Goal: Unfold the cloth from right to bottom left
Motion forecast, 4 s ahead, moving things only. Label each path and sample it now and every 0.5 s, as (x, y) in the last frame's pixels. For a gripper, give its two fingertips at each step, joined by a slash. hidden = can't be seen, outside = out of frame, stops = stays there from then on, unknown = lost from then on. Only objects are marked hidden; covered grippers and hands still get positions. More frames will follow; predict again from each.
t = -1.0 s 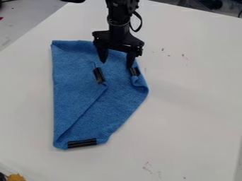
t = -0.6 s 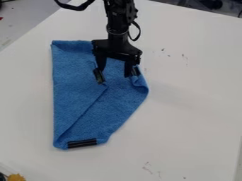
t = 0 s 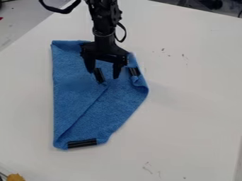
blue cloth with black tape: (92, 88) (92, 88) (93, 88) (93, 88) (93, 88) (87, 88) (80, 89) (76, 90) (72, 90)
black robot gripper: (90, 73)/(115, 79) (92, 78)/(111, 82) (97, 80)/(104, 81) (95, 75)/(99, 75) (76, 65)/(80, 65) (42, 74)/(45, 74) (17, 88)/(20, 87) outside outside

